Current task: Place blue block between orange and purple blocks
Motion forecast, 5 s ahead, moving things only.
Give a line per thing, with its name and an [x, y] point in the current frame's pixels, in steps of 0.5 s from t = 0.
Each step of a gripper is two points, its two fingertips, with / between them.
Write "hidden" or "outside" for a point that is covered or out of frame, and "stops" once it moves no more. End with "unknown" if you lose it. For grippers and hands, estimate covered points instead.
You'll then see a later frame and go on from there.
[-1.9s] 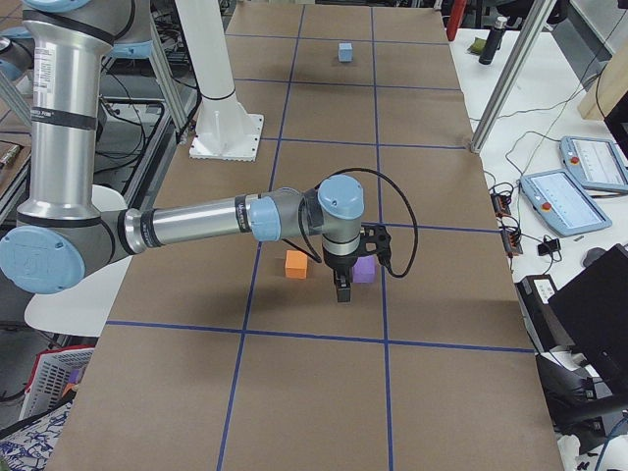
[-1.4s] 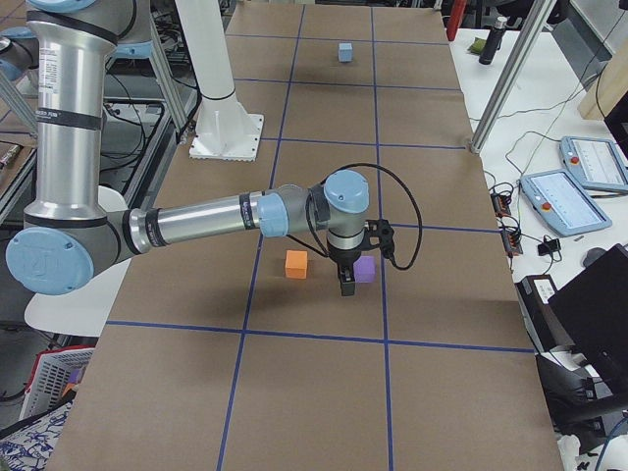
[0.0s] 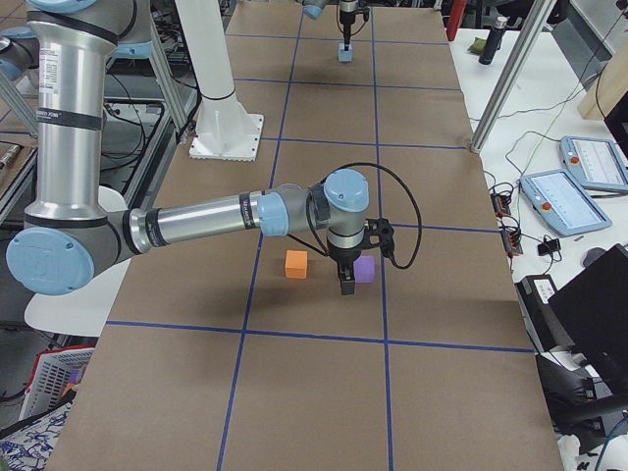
light blue block: [345, 52] [347, 52] [349, 52] [347, 68] [343, 96] [340, 118] [338, 128] [336, 138] hidden hidden hidden
robot's left gripper: [347, 43]/[347, 52] [343, 47]/[342, 56] [344, 52]/[343, 58] [352, 53]/[351, 58] [343, 84]/[342, 90] [334, 124]/[332, 132] [333, 132]/[331, 145] [346, 111]/[344, 125] [357, 60]/[353, 72] [370, 13]/[362, 24] outside
robot's right gripper: [341, 260]/[346, 291] [341, 261]/[345, 292] [341, 261]/[345, 291] [340, 260]/[345, 291] [340, 260]/[345, 291] [340, 260]/[345, 291] [340, 260]/[345, 291] [344, 251]/[350, 281] [349, 207]/[354, 236] [353, 157]/[353, 180] [341, 130]/[340, 149]

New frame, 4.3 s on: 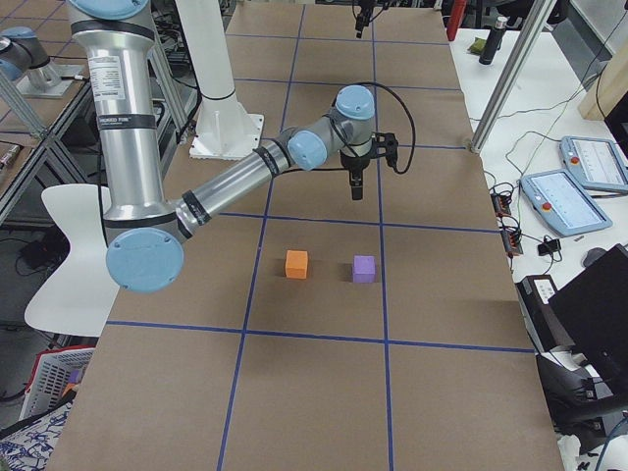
light blue block: hidden hidden [336, 141] [336, 141] [336, 141] [343, 148] [360, 164] [361, 192] [346, 234] [337, 254] [333, 260]
robot's left gripper: [367, 28]/[359, 38] outside/[363, 0] outside outside stops
robot's right gripper: [354, 172]/[356, 197] [343, 134]/[342, 155] [343, 127]/[342, 144] [340, 128]/[339, 143] [335, 138]/[335, 151] [340, 136]/[340, 145] [361, 148]/[362, 159] [365, 201]/[367, 215] [345, 244]/[344, 260] [335, 248]/[334, 263] [331, 259]/[330, 274]

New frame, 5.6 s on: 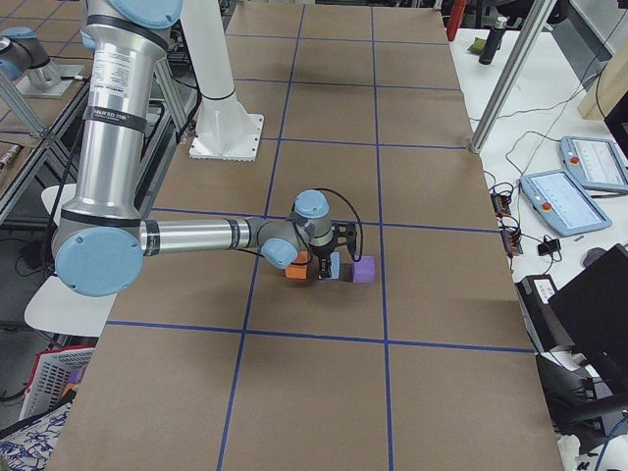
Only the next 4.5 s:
robot's right gripper: [329, 258]/[329, 275] [329, 246]/[330, 271] [335, 249]/[339, 277] [327, 260]/[333, 291] [324, 266]/[329, 297] stops

